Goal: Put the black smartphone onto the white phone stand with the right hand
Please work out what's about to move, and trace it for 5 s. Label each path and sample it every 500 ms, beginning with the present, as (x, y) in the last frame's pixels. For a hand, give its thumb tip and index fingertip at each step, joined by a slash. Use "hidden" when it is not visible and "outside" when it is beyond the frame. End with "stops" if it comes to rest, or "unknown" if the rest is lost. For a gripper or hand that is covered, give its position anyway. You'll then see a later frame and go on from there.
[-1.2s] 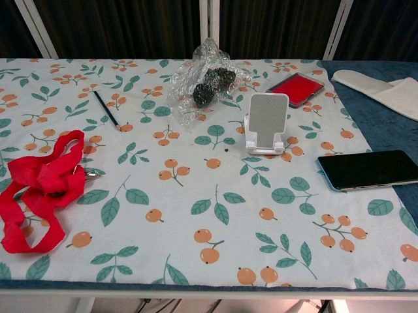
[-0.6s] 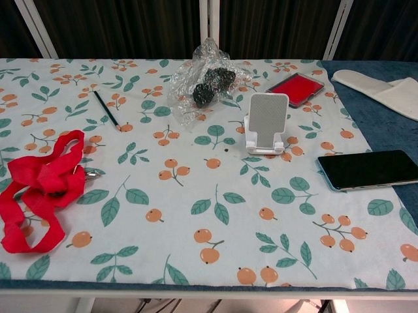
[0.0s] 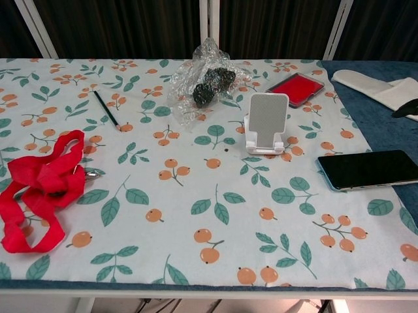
black smartphone: (370, 170) (370, 170) (370, 170) (370, 169) (371, 165) (373, 152) (370, 96) (347, 38) (314, 53) (289, 71) (280, 83)
right robot hand: (417, 171)/(392, 115) (404, 187)/(356, 133) (400, 190)/(358, 149) (395, 187)/(358, 153) (395, 183)/(360, 149) (398, 170)/(363, 136) (400, 112)/(362, 73) (382, 43)/(335, 19) (341, 46)/(292, 51) (314, 65)/(265, 73) (304, 79)/(253, 87)

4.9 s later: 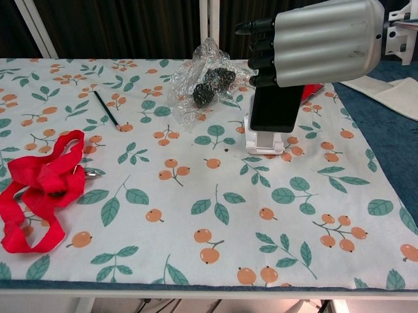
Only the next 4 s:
black smartphone: (281, 82) (278, 91) (273, 97) stops
right robot hand: (304, 76)/(253, 85) (301, 87)/(250, 95) (296, 94)/(245, 101) (295, 94)/(244, 101) (296, 94)/(245, 101) (297, 97)/(240, 105) (300, 99)/(228, 108) (313, 78)/(233, 76) outside

